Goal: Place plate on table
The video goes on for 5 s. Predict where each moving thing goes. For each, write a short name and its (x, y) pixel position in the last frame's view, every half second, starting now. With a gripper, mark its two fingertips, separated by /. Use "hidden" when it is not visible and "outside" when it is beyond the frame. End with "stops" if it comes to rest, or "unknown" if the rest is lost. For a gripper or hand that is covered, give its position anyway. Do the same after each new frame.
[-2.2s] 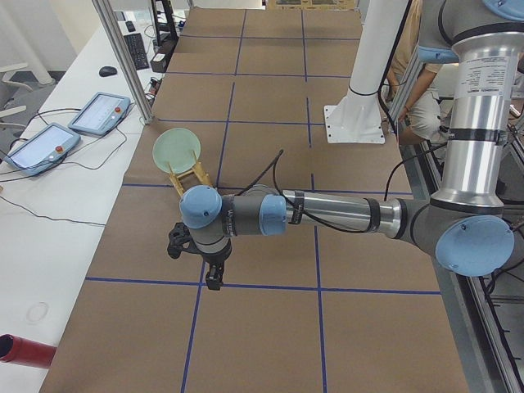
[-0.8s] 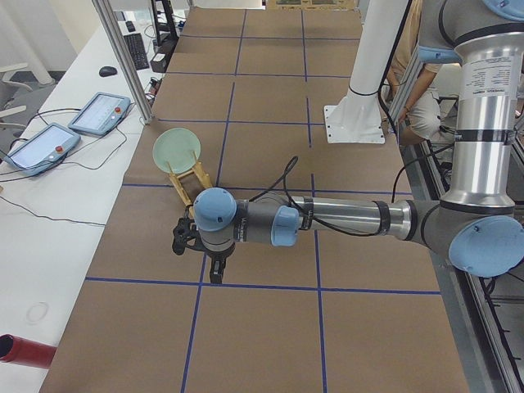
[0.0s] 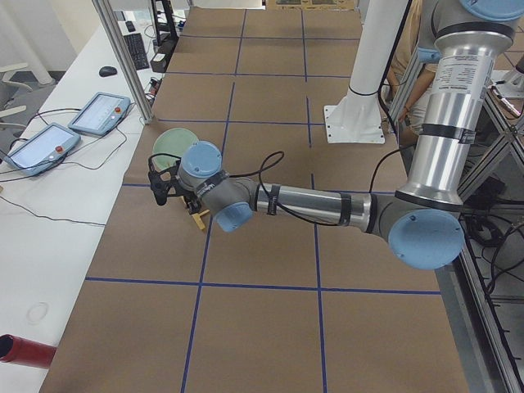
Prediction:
pale green plate: (177, 151) (177, 151) (177, 151) (175, 150) (172, 148) (171, 143) (180, 127) (189, 111) (219, 119) (239, 131) (259, 144)
wooden dish rack: (197, 192) (197, 192) (197, 192) (197, 190) (197, 187) (195, 185) (192, 181) (189, 177) stops
robot's left gripper: (187, 206)/(179, 180) (166, 161)/(155, 137) (163, 143)/(151, 122) (167, 141)/(156, 124) (160, 130)/(159, 129) (157, 124)/(157, 123) (158, 112)/(157, 110) (174, 91)/(174, 89) (220, 110)/(219, 109) (254, 132)/(254, 131) (254, 134)/(254, 134)

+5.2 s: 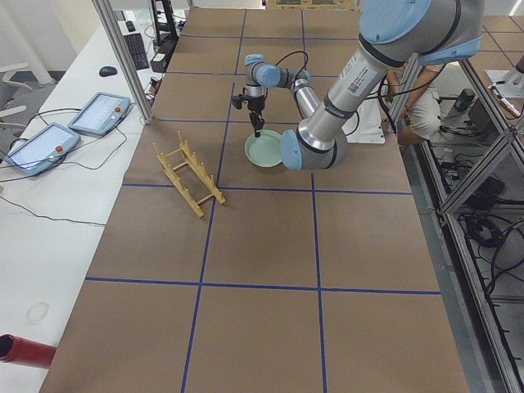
robot's left gripper: (257, 138)/(256, 137) (263, 139)/(263, 138) (251, 127)/(249, 122) (216, 123)/(214, 109) (183, 171)/(190, 152) (176, 251)/(190, 226) (193, 284)/(206, 255) (205, 280)/(216, 250) (213, 283)/(222, 253) stops

